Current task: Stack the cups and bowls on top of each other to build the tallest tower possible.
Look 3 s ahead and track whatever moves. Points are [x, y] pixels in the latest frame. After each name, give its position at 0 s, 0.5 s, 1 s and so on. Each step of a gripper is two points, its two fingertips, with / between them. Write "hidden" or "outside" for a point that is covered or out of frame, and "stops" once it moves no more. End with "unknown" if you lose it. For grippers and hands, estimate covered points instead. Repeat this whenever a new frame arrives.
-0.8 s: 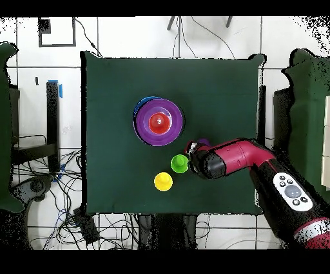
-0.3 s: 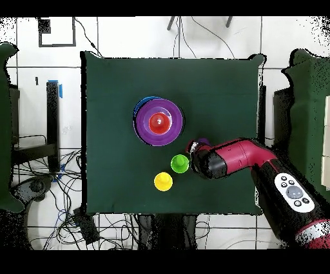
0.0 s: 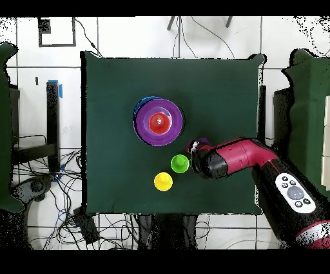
gripper: [195, 142]/[204, 146] [199, 139]/[208, 143] [202, 131]/[212, 135] [207, 125]/[216, 129] [208, 121]/[219, 125] stops

